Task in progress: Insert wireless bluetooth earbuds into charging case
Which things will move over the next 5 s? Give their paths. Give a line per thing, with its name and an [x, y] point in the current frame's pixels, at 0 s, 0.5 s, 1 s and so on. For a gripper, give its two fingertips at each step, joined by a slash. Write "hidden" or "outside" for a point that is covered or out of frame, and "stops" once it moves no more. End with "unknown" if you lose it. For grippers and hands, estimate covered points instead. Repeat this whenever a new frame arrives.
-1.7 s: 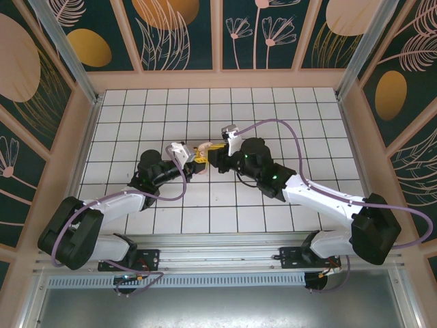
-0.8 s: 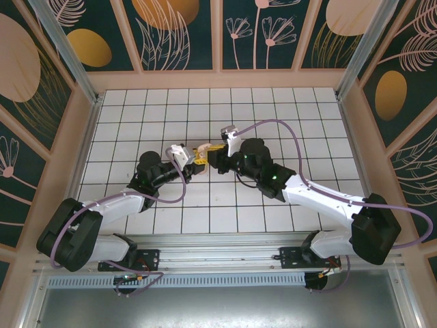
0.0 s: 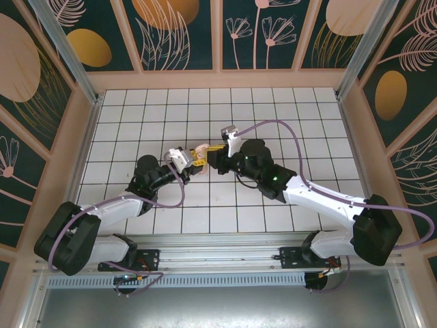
robot's right gripper: [205, 150]/[208, 148] [204, 151]/[207, 149] [201, 153]/[204, 151] [198, 153]/[200, 150] [196, 154]/[199, 151] [196, 153]/[199, 151] [198, 156]/[201, 153] [200, 157]/[203, 154] stops

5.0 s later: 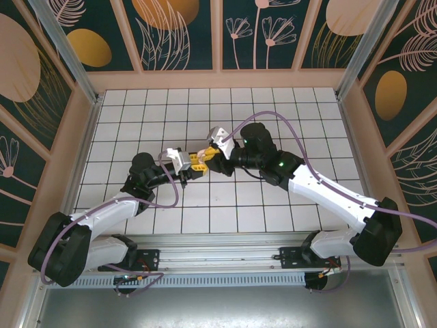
robot's right gripper: [202, 158]/[204, 152] [202, 159]/[204, 151] [203, 159]/[206, 149] [206, 155]/[210, 145] [204, 156]/[206, 151] [204, 155]/[205, 152] [204, 157]/[205, 154] [208, 160]/[210, 154] [207, 157]/[209, 152] [204, 157]/[206, 153] [208, 161]/[210, 157]

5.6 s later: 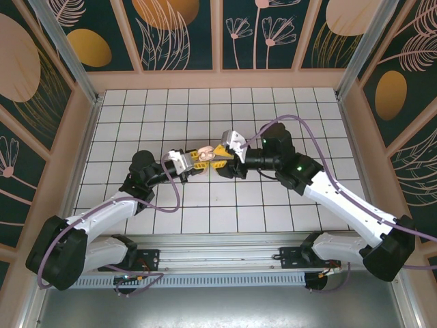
robot's right gripper: [210, 165]/[213, 152] [207, 168]/[207, 155] [204, 166]/[204, 154] [202, 160]/[202, 153] [203, 168]/[203, 164] [205, 169]/[205, 158] [200, 166]/[200, 155] [200, 163]/[199, 152] [201, 160]/[200, 153] [200, 157]/[201, 154] [201, 156]/[201, 155]

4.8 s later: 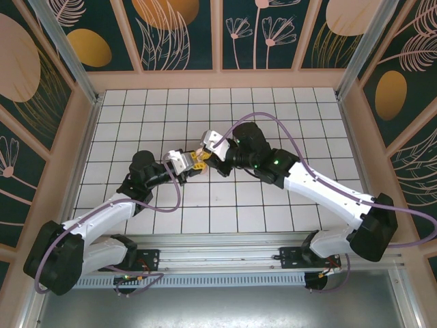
beige round charging case: [202, 154] [201, 154] [201, 155] [201, 156] [203, 153] [205, 156] [207, 158] [210, 154] [216, 142] [229, 139] [246, 153]
robot's left gripper: [204, 156]/[206, 160] [204, 155]/[206, 160] [203, 157]/[205, 162] [204, 156]/[206, 161] [204, 155]/[206, 160] [206, 158]/[208, 163] [207, 157]/[209, 162] [210, 160]/[211, 165] [215, 142]/[217, 145] [229, 142]/[232, 141] [248, 157]/[252, 157]
robot's right gripper: [201, 156]/[201, 154] [201, 156]/[201, 155] [198, 158]/[199, 157] [199, 165]/[203, 157] [202, 157]/[204, 154] [208, 161]/[213, 144] [208, 167]/[207, 145] [213, 174]/[212, 158] [237, 142]/[249, 135] [266, 139]/[278, 143] [275, 145]/[286, 150]

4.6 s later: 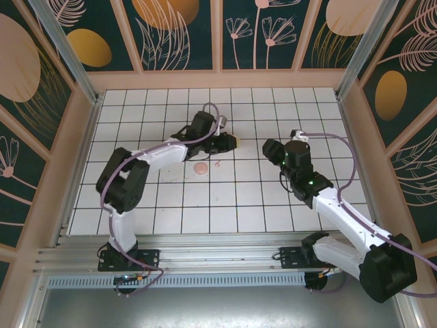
beige round charging case: [234, 141] [249, 156] [247, 159] stops
pink round charging case: [201, 168] [201, 168] [201, 168] [201, 168] [201, 168] [201, 168] [201, 168] [201, 168] [201, 168] hidden [206, 159]
robot's left gripper: [235, 145]/[238, 144] [249, 160]/[252, 159] [246, 159]/[253, 157] [234, 154]/[244, 152] [206, 158]/[220, 158] [195, 167]/[212, 168] [191, 166]/[207, 167] [195, 169]/[207, 170] [195, 165]/[205, 166] [195, 158]/[204, 160] [204, 157]/[212, 161]
robot's right gripper: [267, 141]/[279, 145] [277, 146]/[288, 151] [283, 144]/[294, 150] [281, 142]/[293, 147] [277, 144]/[288, 148] [274, 142]/[285, 146] [274, 142]/[285, 146] [274, 142]/[285, 146] [271, 139]/[282, 144] [249, 144]/[258, 147] [232, 146]/[239, 148]

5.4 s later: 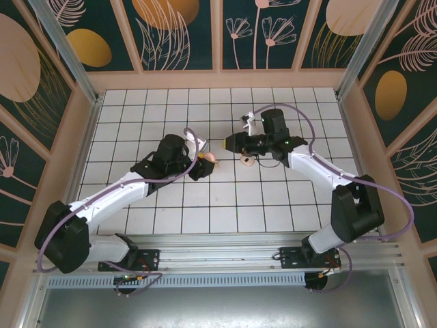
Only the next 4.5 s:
pink round charging case: [209, 159] [207, 157] [206, 156] [206, 156] [206, 156] [206, 156] [212, 155] [219, 157] [223, 161] [226, 165]
robot's left gripper: [206, 157]/[214, 162] [206, 155]/[212, 163] [203, 152]/[209, 160] [204, 153]/[210, 161] [204, 153]/[210, 162] [205, 152]/[211, 161] [205, 149]/[214, 161] [210, 150]/[218, 163] [213, 155]/[218, 169] [216, 160]/[218, 176]
robot's right gripper: [221, 145]/[226, 146] [216, 154]/[221, 155] [211, 154]/[216, 153] [209, 153]/[214, 152] [207, 156]/[212, 155] [206, 158]/[209, 157] [213, 156]/[215, 155] [222, 158]/[223, 156] [225, 161]/[226, 158] [228, 169]/[228, 165]

